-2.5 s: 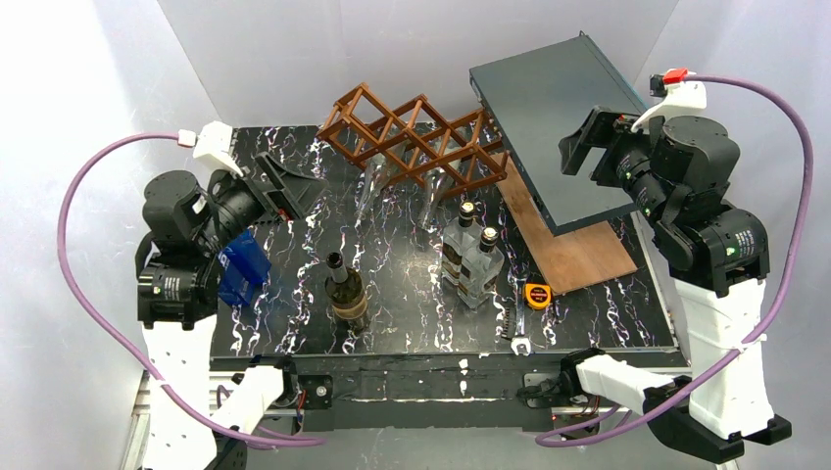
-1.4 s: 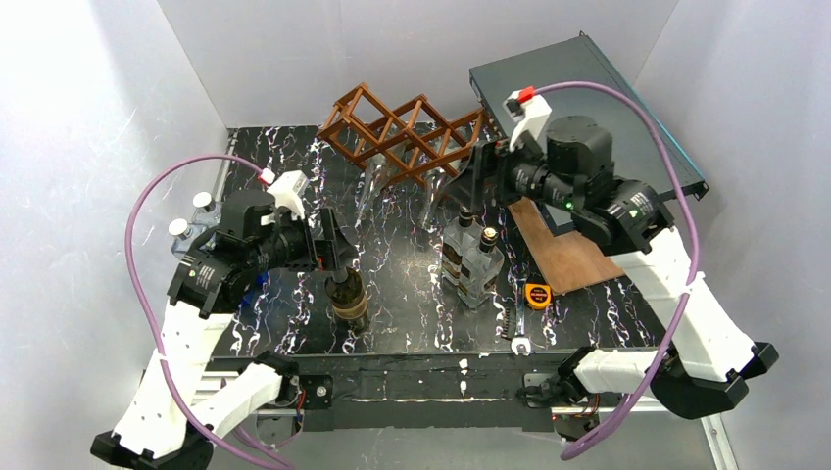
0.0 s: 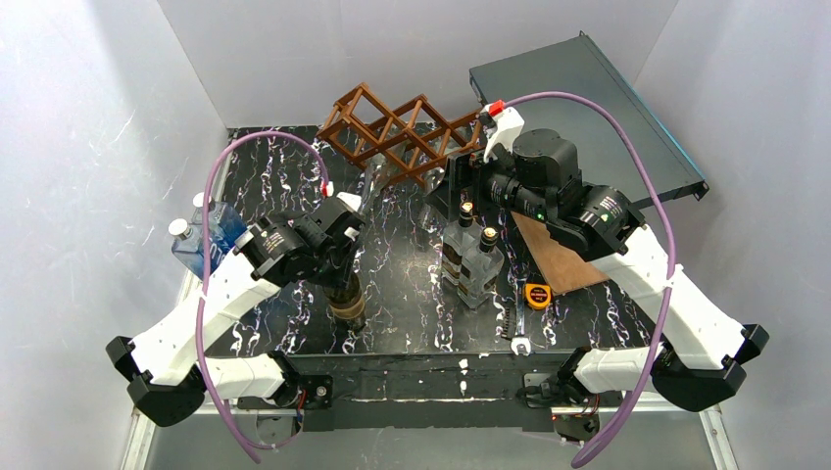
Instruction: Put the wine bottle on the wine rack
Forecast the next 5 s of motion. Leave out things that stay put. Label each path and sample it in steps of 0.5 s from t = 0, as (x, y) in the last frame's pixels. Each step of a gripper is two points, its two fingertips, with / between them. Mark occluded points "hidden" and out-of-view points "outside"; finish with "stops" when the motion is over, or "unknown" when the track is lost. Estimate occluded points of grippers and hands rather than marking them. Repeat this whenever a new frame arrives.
dark green wine bottle: (347, 296) (352, 281) (365, 243) (371, 242) (364, 252) (375, 253) stops
left gripper: (336, 280)/(349, 277) (340, 271)/(354, 267) (353, 247)/(365, 236) (362, 250)/(373, 240) (351, 265)/(356, 250) (364, 284)/(353, 274) (373, 297)/(359, 292) stops
right gripper: (426, 199)/(449, 221) (425, 204)/(448, 225) (426, 207)/(448, 228) (426, 208)/(448, 229) (423, 212)/(445, 231) stops

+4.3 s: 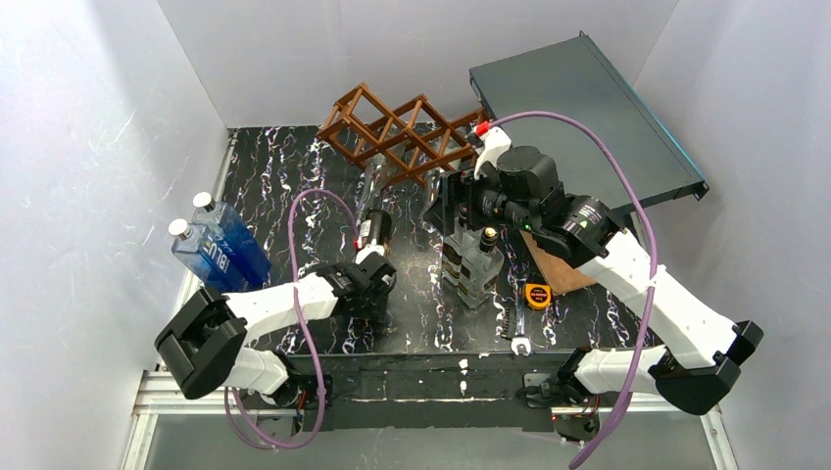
dark green wine bottle: (373, 251) (379, 249) (370, 256) (364, 243) (364, 206) (364, 162) (372, 128) (368, 113) (380, 116) stops
left gripper: (379, 301)/(364, 299) (382, 300)/(366, 297) (371, 301)/(355, 298) (363, 289)/(347, 286) (360, 263)/(342, 261) (358, 225)/(340, 222) (363, 190)/(347, 187) (361, 165)/(347, 162) (370, 160)/(356, 156) (381, 157)/(362, 149) (379, 192)/(370, 179)
right gripper: (423, 216)/(445, 236) (426, 216)/(448, 236) (428, 216)/(450, 236) (430, 214)/(452, 235) (431, 211)/(453, 233) (440, 201)/(461, 226) (447, 191)/(467, 217) (454, 176)/(469, 205) (471, 172)/(480, 203) (472, 174)/(482, 205) (465, 185)/(476, 215)

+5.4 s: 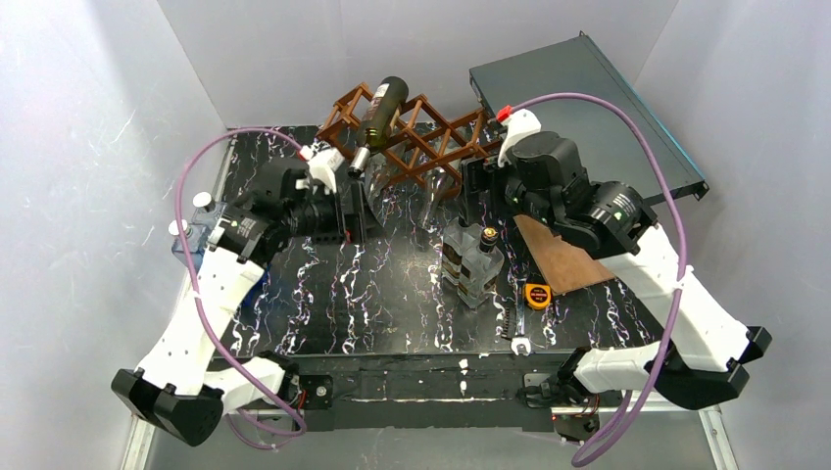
clear square liquor bottle: (460, 248) (460, 248) (460, 248) (459, 248) (448, 248) (427, 265) (407, 283) (402, 290) stops
left gripper: (373, 240)/(379, 221) (368, 251)/(378, 233) (363, 263)/(377, 246) (352, 268)/(368, 250) (333, 272)/(353, 246) (288, 286)/(306, 244) (272, 293)/(290, 248) (273, 295)/(288, 250) (270, 297)/(286, 251) (268, 297)/(284, 253) (299, 291)/(313, 257)
right gripper: (456, 199)/(469, 226) (454, 207)/(469, 228) (453, 215)/(469, 230) (455, 220)/(469, 227) (430, 225)/(443, 220) (385, 256)/(394, 243) (350, 280)/(356, 266) (343, 292)/(347, 278) (340, 297)/(344, 282) (331, 277)/(347, 278) (382, 217)/(399, 237)

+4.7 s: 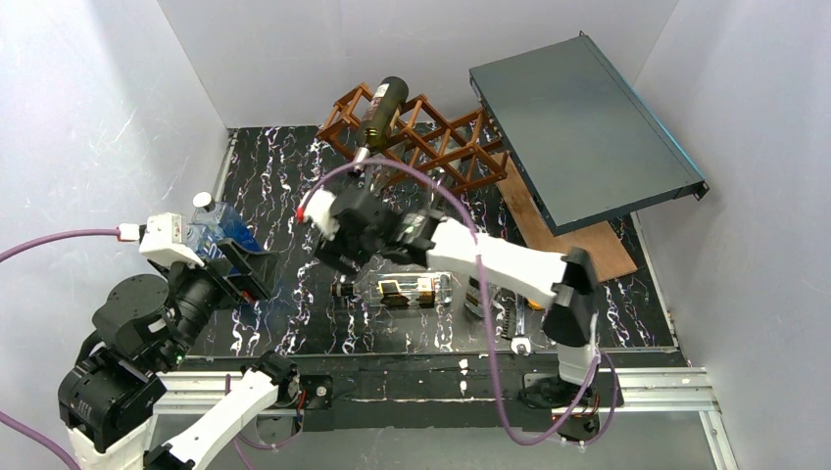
clear square liquor bottle: (400, 290) (400, 290) (400, 290) (400, 290) (400, 289) (401, 286) (400, 288) (397, 289) (394, 284) (390, 272) (396, 230)
left gripper: (267, 297)/(283, 254) (323, 286)/(335, 259) (371, 300)/(393, 264) (391, 305)/(420, 270) (395, 308)/(428, 276) (397, 307)/(418, 276) (401, 314)/(395, 283) (400, 314)/(386, 285) (395, 309)/(378, 280) (390, 299)/(374, 269) (398, 258)/(377, 229)
right gripper: (326, 262)/(349, 274) (425, 182)/(437, 208) (447, 189)/(463, 218) (463, 193)/(477, 224) (466, 193)/(479, 223) (462, 196)/(477, 226) (454, 203)/(472, 232) (453, 204)/(471, 232) (461, 203)/(479, 232) stops

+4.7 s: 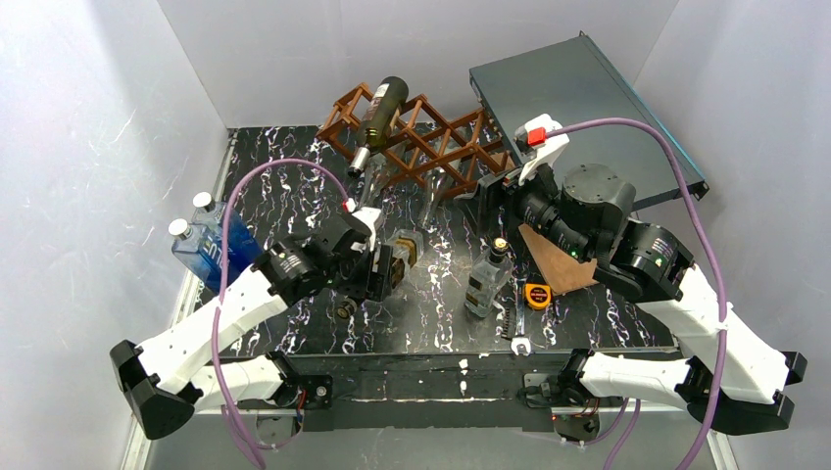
clear square liquor bottle: (388, 266) (402, 203) (419, 145) (437, 117) (447, 121) stops
left gripper: (388, 293)/(371, 264) (405, 231)/(381, 203) (424, 168)/(399, 145) (445, 131)/(421, 113) (457, 132)/(432, 112) (458, 134)/(434, 114) (462, 134)/(435, 111) (461, 139)/(435, 111) (456, 146)/(433, 118) (445, 149)/(429, 119) (415, 192)/(408, 170)
right gripper: (464, 203)/(482, 232) (464, 203)/(483, 232) (472, 190)/(491, 227) (482, 174)/(501, 219) (483, 173)/(502, 219) (487, 171)/(507, 219) (490, 172)/(510, 220) (488, 174)/(509, 222) (485, 177)/(506, 225) (480, 190)/(500, 231) (478, 226)/(495, 253)

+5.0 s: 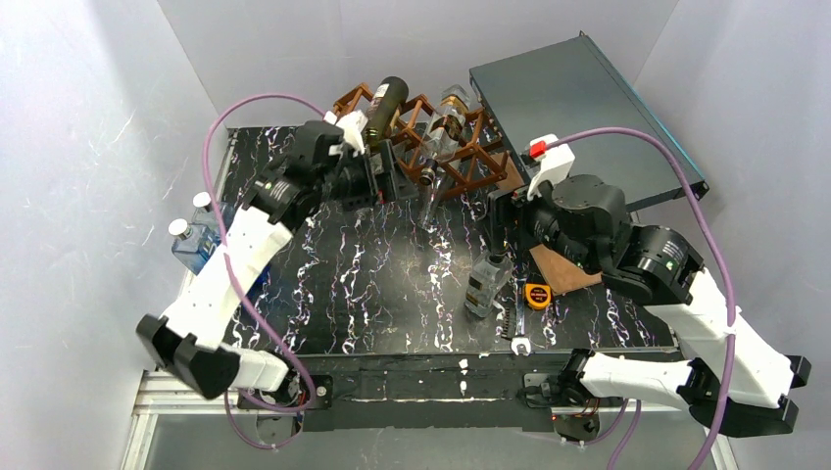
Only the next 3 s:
clear square liquor bottle: (486, 280) (486, 280) (485, 280) (474, 276) (443, 279) (423, 283) (422, 283)
left gripper: (413, 196)/(406, 174) (386, 233)/(395, 215) (377, 245)/(391, 229) (341, 258)/(359, 231) (300, 278)/(316, 240) (275, 293)/(289, 248) (300, 290)/(314, 254)
right gripper: (478, 229)/(495, 254) (485, 257)/(504, 261) (489, 265)/(506, 264) (462, 258)/(477, 254) (403, 264)/(415, 254) (365, 274)/(373, 260) (385, 259)/(400, 262)

